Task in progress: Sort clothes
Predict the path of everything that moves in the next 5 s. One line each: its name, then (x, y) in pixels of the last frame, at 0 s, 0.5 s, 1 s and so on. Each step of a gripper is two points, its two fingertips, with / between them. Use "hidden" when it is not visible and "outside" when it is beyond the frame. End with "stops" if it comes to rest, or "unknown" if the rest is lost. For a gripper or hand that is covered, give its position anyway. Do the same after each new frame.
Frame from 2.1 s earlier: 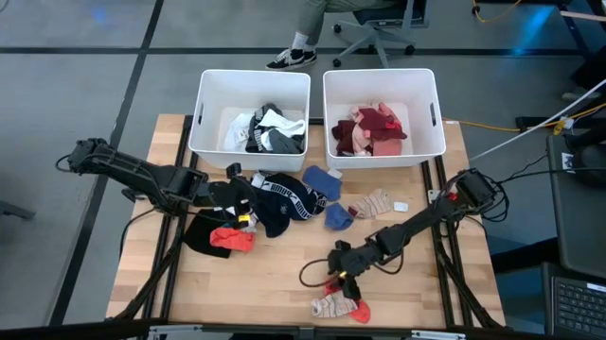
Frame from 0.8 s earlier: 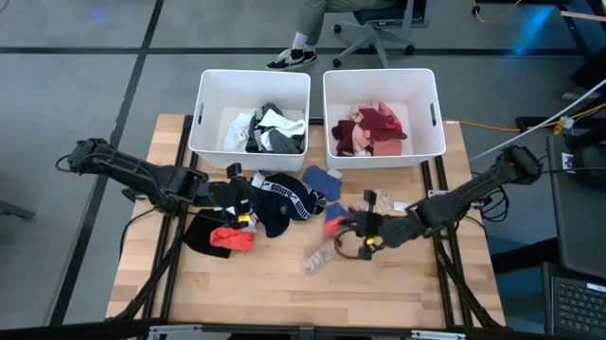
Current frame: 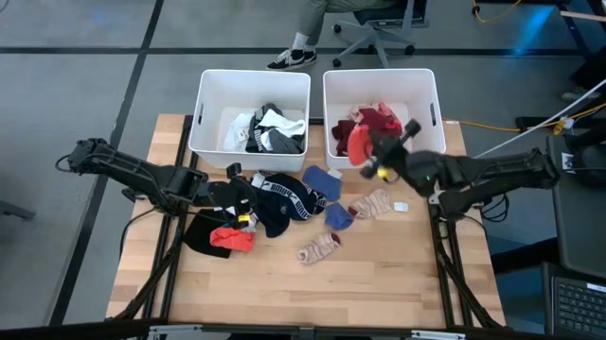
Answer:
red sock: (232, 239) (232, 239) (232, 239) (232, 239) (232, 239) (232, 239) (235, 240) (238, 243) (256, 241) (276, 230) (278, 230)
robot's left gripper: (261, 192)/(263, 201) (261, 192)/(263, 201) (261, 192)/(263, 201) (258, 197)/(259, 206) (249, 205)/(250, 214) (235, 214)/(236, 223) (233, 228)/(234, 236) (238, 238)/(237, 245) (251, 240)/(251, 240) (272, 227)/(272, 228) (277, 226)/(276, 226)
robot's right gripper: (367, 129)/(367, 129) (375, 112)/(379, 110) (366, 142)/(380, 128) (350, 207)/(357, 186) (328, 241)/(331, 220) (315, 247)/(317, 224) (312, 242)/(315, 220) (312, 242)/(315, 220) (310, 242)/(313, 220) (292, 240)/(293, 217) (280, 237)/(281, 223)

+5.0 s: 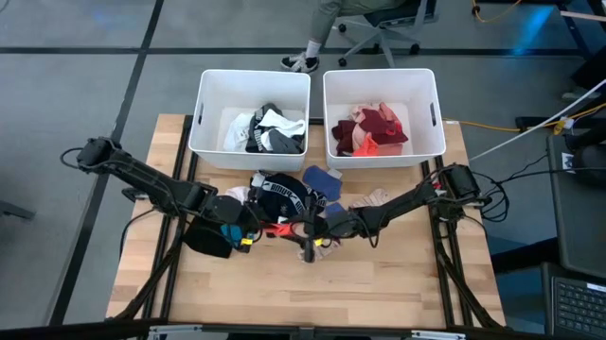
red sock: (278, 230) (278, 229) (294, 198) (337, 138) (364, 124) (374, 141) (376, 147) stops
robot's left gripper: (277, 226)/(276, 226) (277, 224)/(277, 228) (260, 213)/(258, 223) (255, 209)/(255, 218) (258, 209)/(258, 219) stops
robot's right gripper: (280, 237)/(281, 223) (282, 228)/(282, 227) (300, 202)/(300, 201) (348, 136)/(350, 134) (370, 110)/(372, 109) (368, 117)/(383, 108) (349, 139)/(364, 123) (327, 205)/(332, 181) (324, 235)/(326, 213) (335, 227)/(339, 209) (337, 215)/(337, 213)

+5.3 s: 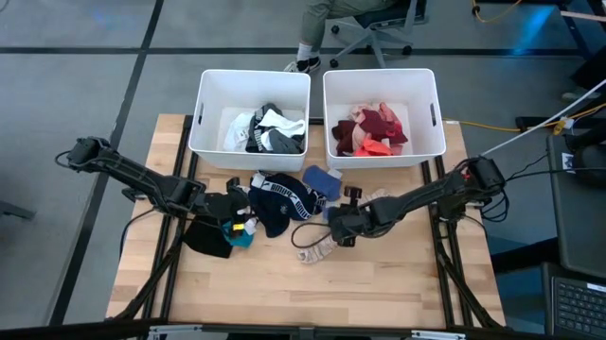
blue sock: (335, 214) (348, 195) (354, 174) (360, 152) (364, 137) stops
robot's right gripper: (336, 214)/(336, 214) (346, 191)/(346, 190) (382, 133)/(383, 132) (380, 117)/(388, 112) (359, 137)/(373, 123) (341, 187)/(349, 169) (332, 205)/(339, 187) (334, 196)/(338, 185) (329, 195)/(331, 187) (329, 195)/(330, 191) (333, 194)/(333, 194)

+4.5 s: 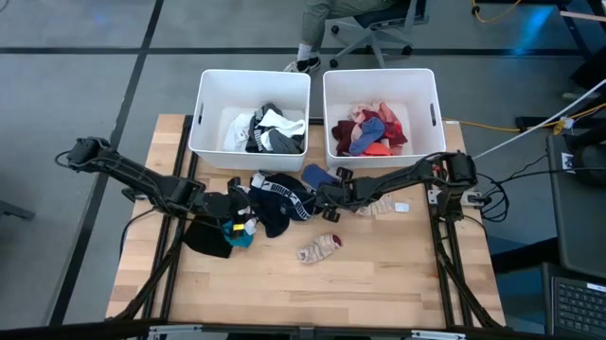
blue sock with white tag: (320, 180) (323, 183) (330, 192) (346, 161) (369, 133) (368, 140) stops
robot's right gripper: (329, 195)/(330, 192) (332, 194)/(332, 194) (333, 189)/(333, 189) (348, 158)/(348, 158) (380, 121)/(380, 120) (389, 125)/(395, 121) (379, 135)/(394, 122) (364, 173)/(376, 158) (364, 207)/(374, 191) (356, 213)/(365, 199) (353, 214)/(362, 201)

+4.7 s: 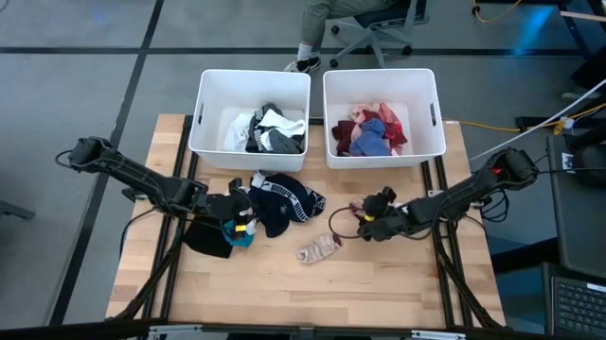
beige striped sock with white tag: (372, 204) (372, 206) (369, 207) (355, 206) (344, 182) (348, 140) (343, 136) (337, 140) stops
robot's right gripper: (354, 215)/(363, 201) (355, 215)/(362, 204) (358, 208)/(358, 208) (342, 210)/(342, 209) (336, 175)/(336, 174) (350, 121)/(351, 120) (361, 106)/(364, 103) (351, 128)/(366, 112) (335, 204)/(338, 183) (323, 243)/(322, 225) (314, 256)/(312, 242)

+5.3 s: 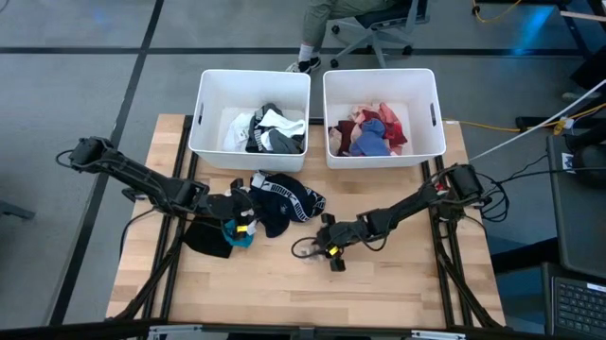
beige striped sock: (320, 248) (318, 243) (329, 195) (352, 124) (358, 118) (344, 139) stops
robot's left gripper: (262, 207)/(263, 216) (262, 207)/(263, 216) (262, 207)/(263, 216) (263, 207)/(263, 216) (263, 207)/(263, 216) (263, 207)/(263, 216) (262, 207)/(263, 216) (247, 222)/(247, 230) (233, 225)/(233, 234) (251, 235)/(250, 243) (229, 222)/(230, 231)
robot's right gripper: (314, 255)/(312, 246) (316, 243)/(316, 243) (331, 196)/(331, 196) (356, 129)/(357, 128) (368, 114)/(372, 112) (353, 143)/(361, 130) (332, 220)/(333, 204) (316, 247)/(318, 232) (312, 242)/(315, 228) stops

